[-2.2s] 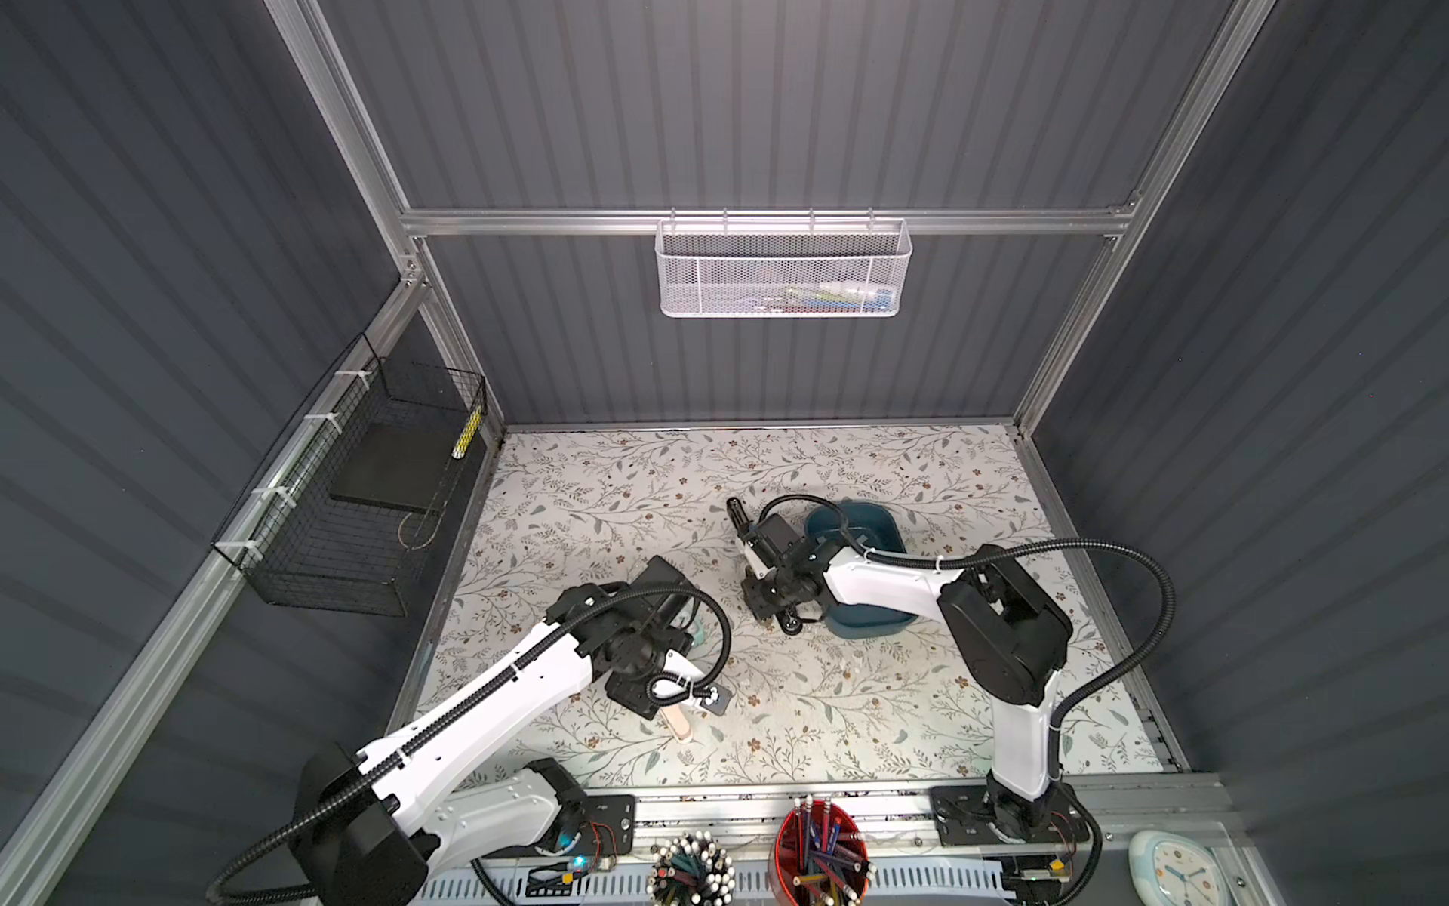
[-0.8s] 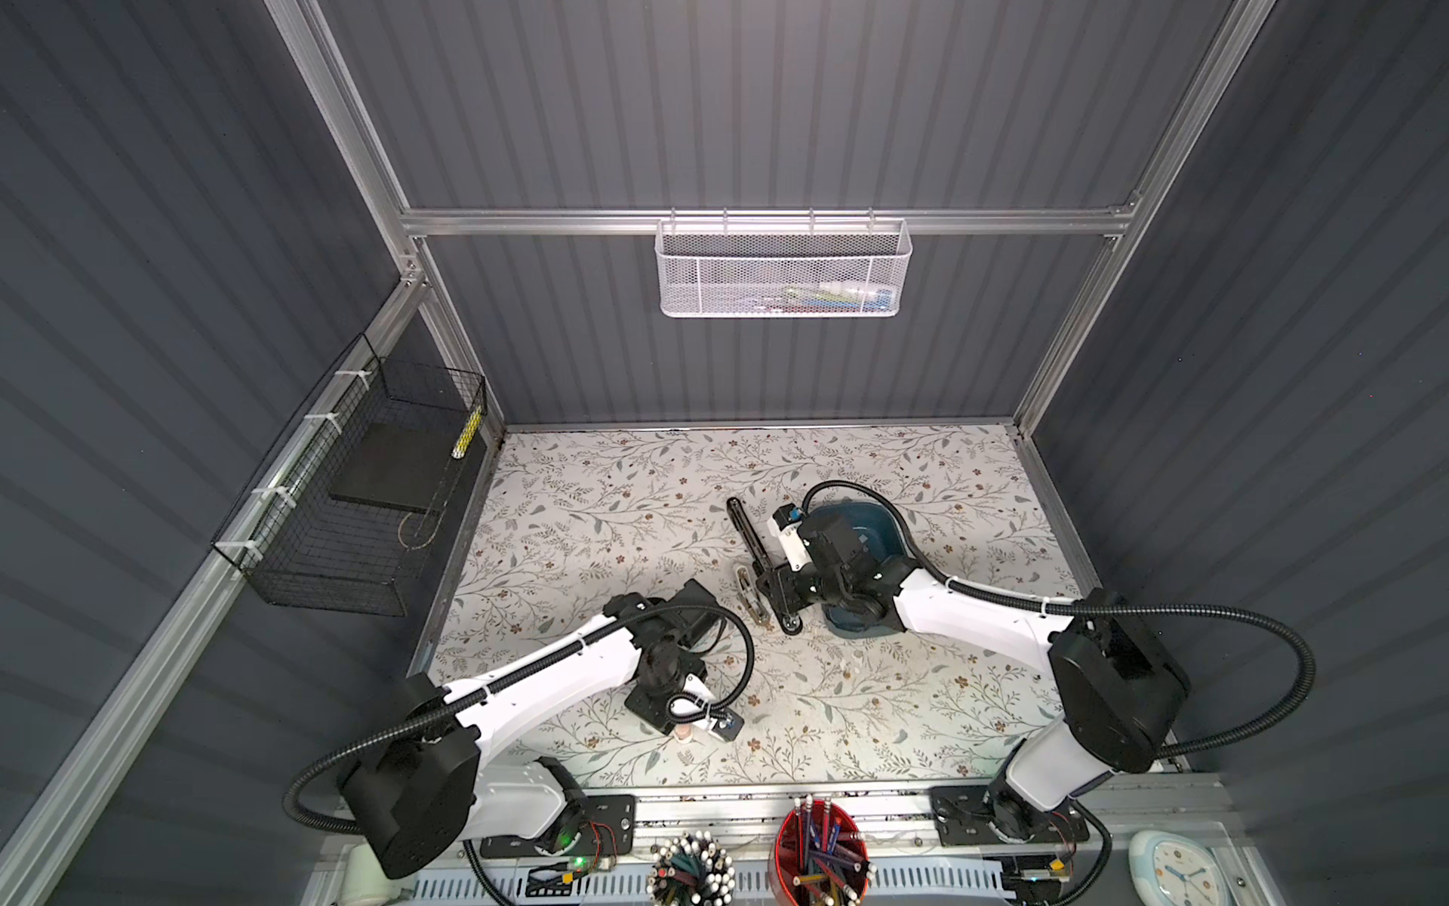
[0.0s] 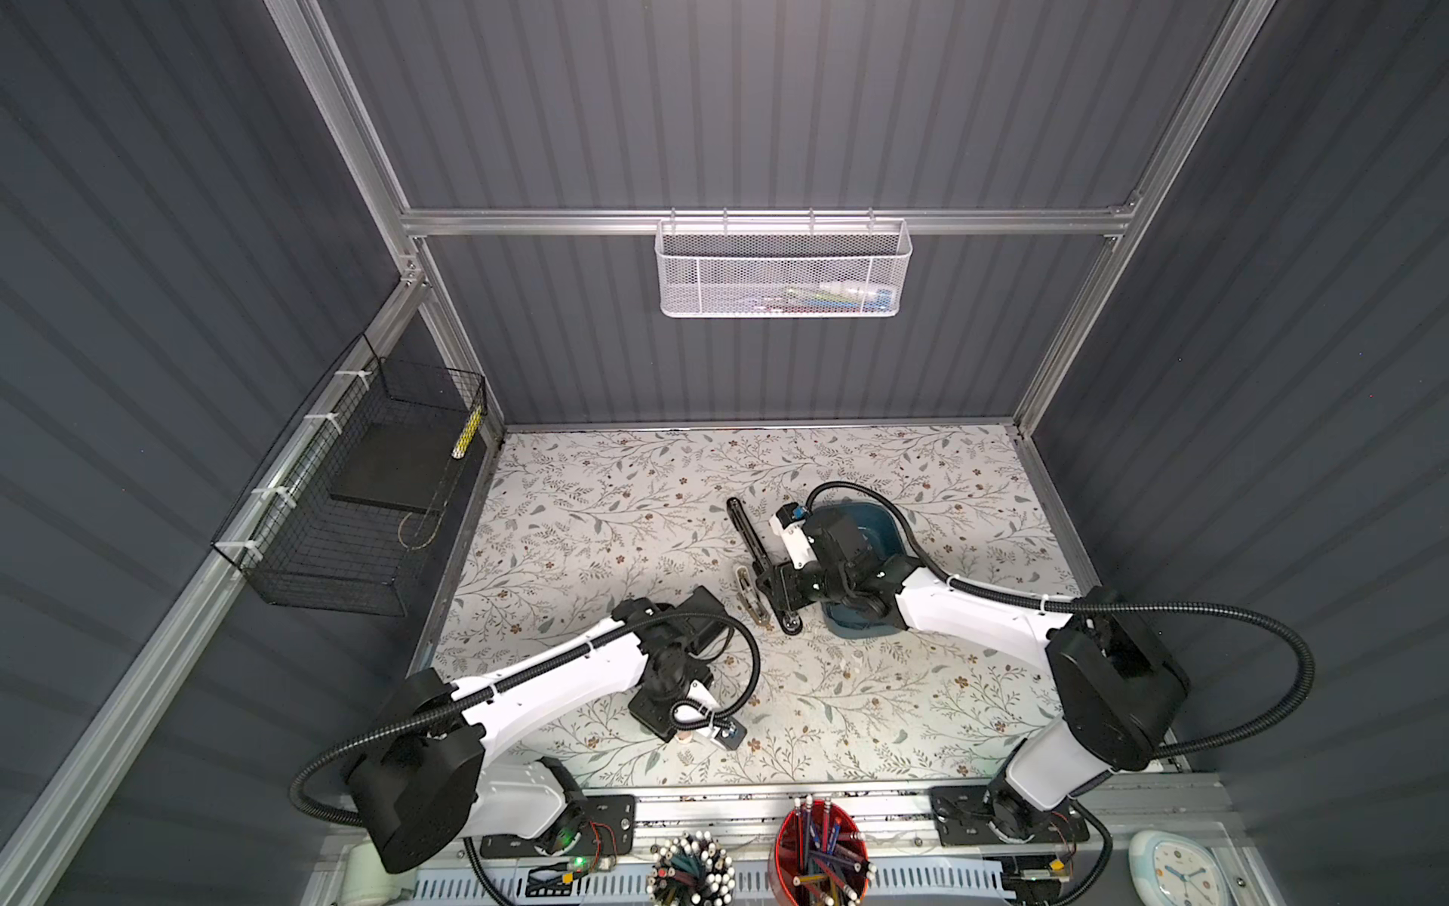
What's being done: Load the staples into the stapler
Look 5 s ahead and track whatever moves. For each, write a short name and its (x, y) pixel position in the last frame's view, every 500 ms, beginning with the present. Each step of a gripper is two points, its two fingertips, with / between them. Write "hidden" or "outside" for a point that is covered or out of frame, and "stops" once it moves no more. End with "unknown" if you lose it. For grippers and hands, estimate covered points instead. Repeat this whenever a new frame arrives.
small pink stapler: (672, 713) (672, 713) (672, 713) hidden hidden hidden hidden (748, 595) (785, 609) (783, 643) (786, 639)
robot's left gripper: (694, 699)/(669, 733) (694, 710)/(676, 732) (697, 706)/(689, 718) (733, 554)/(735, 569) (755, 562)/(758, 576) (764, 563)/(767, 578) (761, 567)/(765, 583) (765, 549)/(772, 565) (793, 600)/(795, 615) (793, 628)/(792, 645) (794, 629)/(793, 646)
robot's right gripper: (757, 584)/(777, 576) (756, 586)/(776, 578) (767, 588)/(786, 583) (804, 562)/(825, 556) (770, 561)/(780, 555) (774, 553)/(786, 550) (779, 560)/(785, 560) (792, 586)/(812, 580) (785, 644)/(803, 596) (778, 670)/(787, 623) (775, 659)/(778, 639)

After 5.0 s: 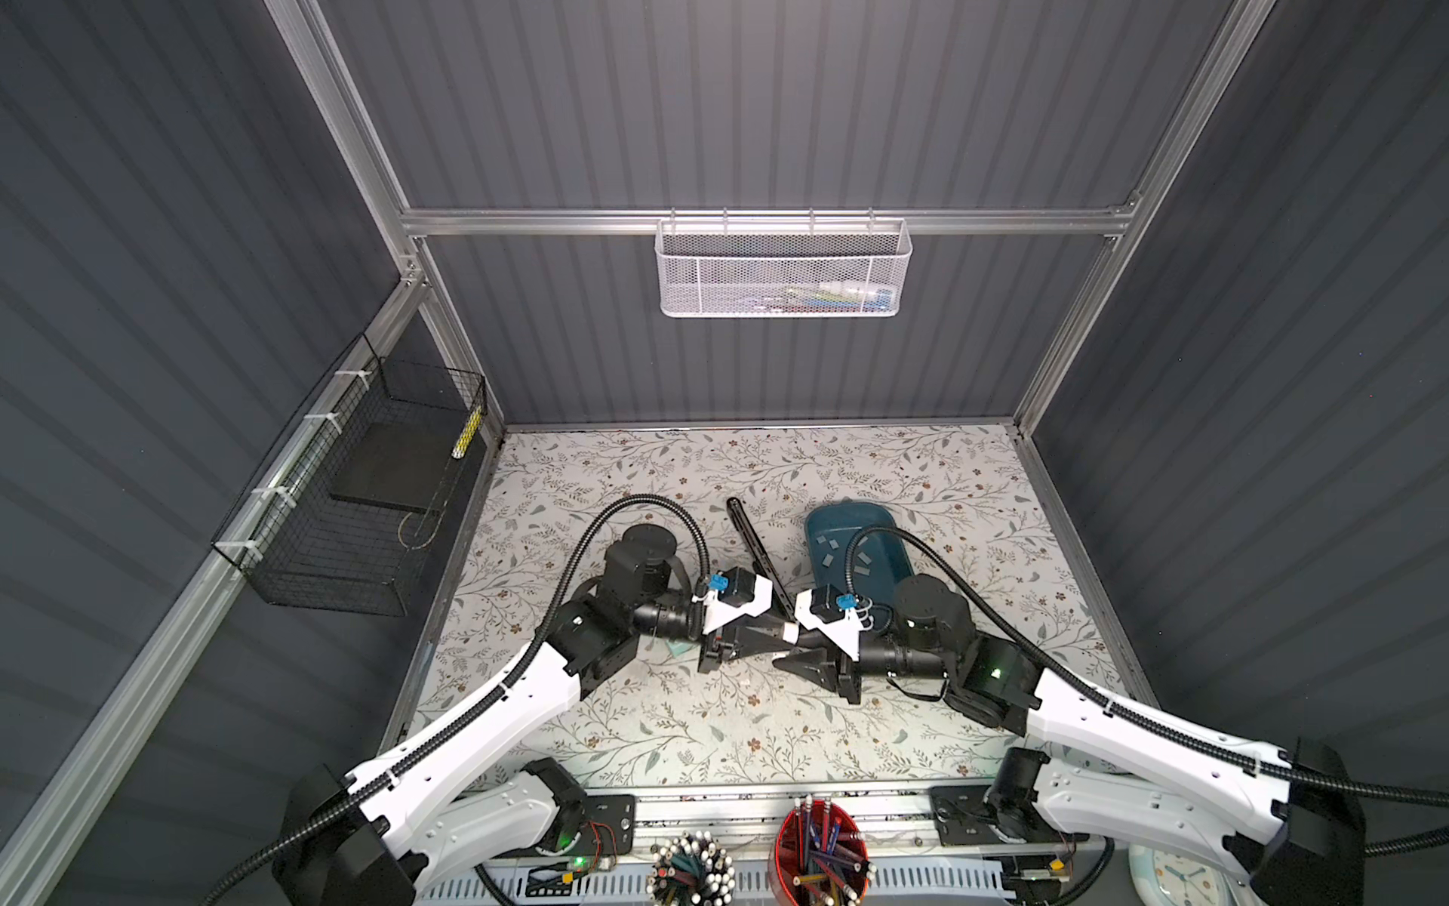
small pink stapler: (786, 639) (770, 600) (732, 595) (724, 602) stops
robot's left gripper: (794, 629)/(793, 646) (728, 537)/(773, 586) (565, 584)/(629, 577) (550, 605)/(613, 592) (553, 604)/(615, 591) (557, 605)/(618, 590) (559, 604)/(620, 590) (564, 603)/(624, 590) (596, 594)/(652, 592) (616, 583)/(672, 595) (620, 583)/(674, 597)
robot's right gripper: (775, 660)/(778, 640) (763, 623)/(773, 610) (721, 610)/(734, 603) (723, 600)/(736, 596) (719, 605)/(733, 600) (716, 612)/(729, 607) (709, 611)/(736, 602) (728, 581)/(759, 573) (843, 539)/(857, 537) (847, 548)/(861, 545) (850, 555)/(866, 551)

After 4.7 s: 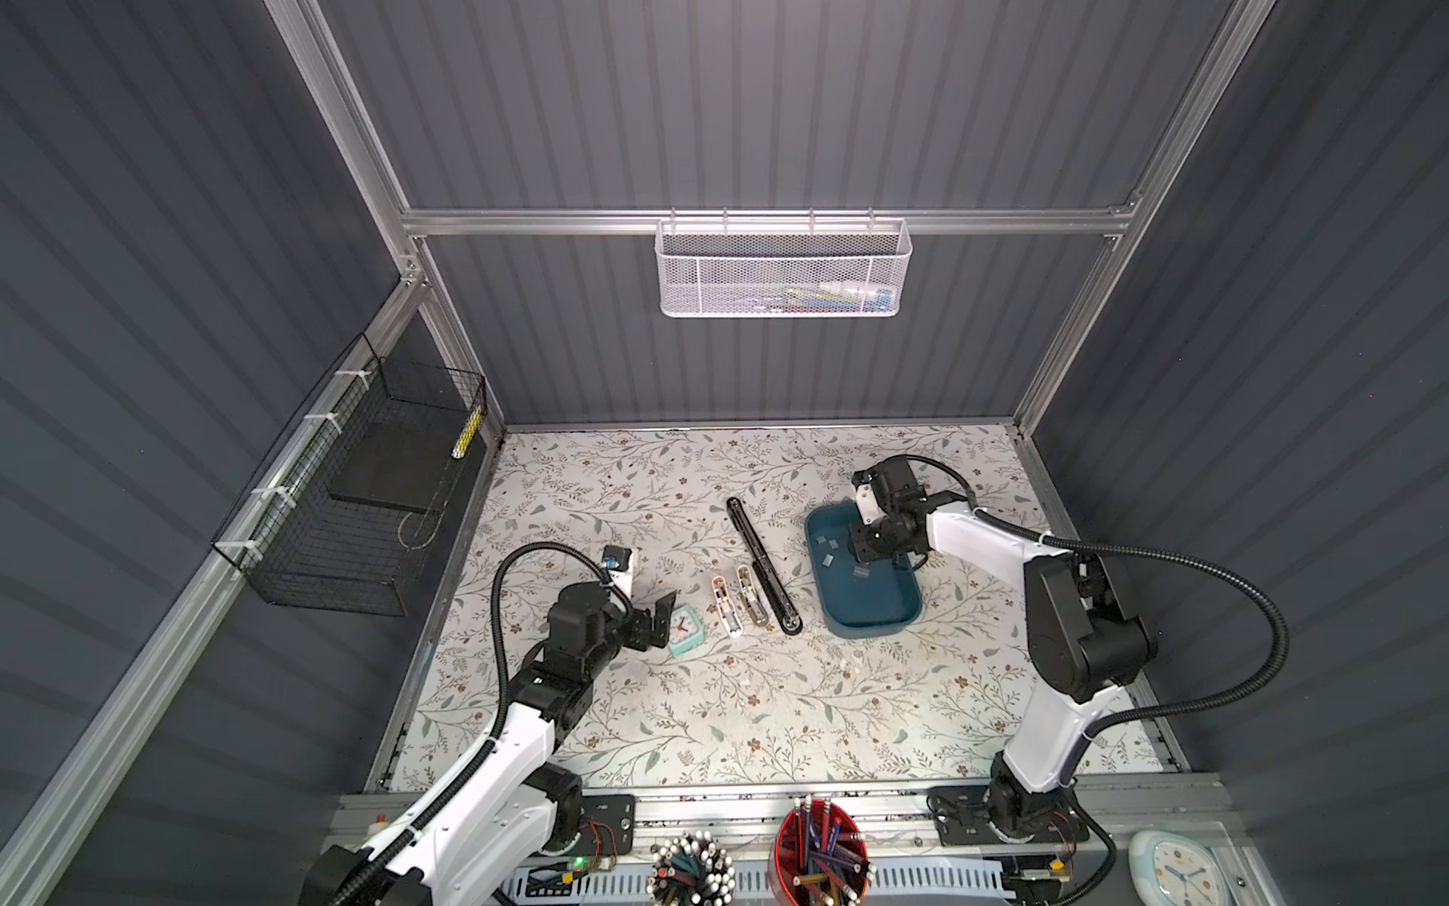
robot's right gripper: (848, 549)/(866, 546) (852, 561)/(867, 557) (855, 559)/(869, 554) (856, 556)/(870, 551) (860, 557)/(868, 554) (862, 555)/(867, 553) (861, 534)/(866, 533) (792, 552)/(797, 549) (780, 566)/(785, 563) (778, 575)/(782, 573) (776, 580)/(781, 578)

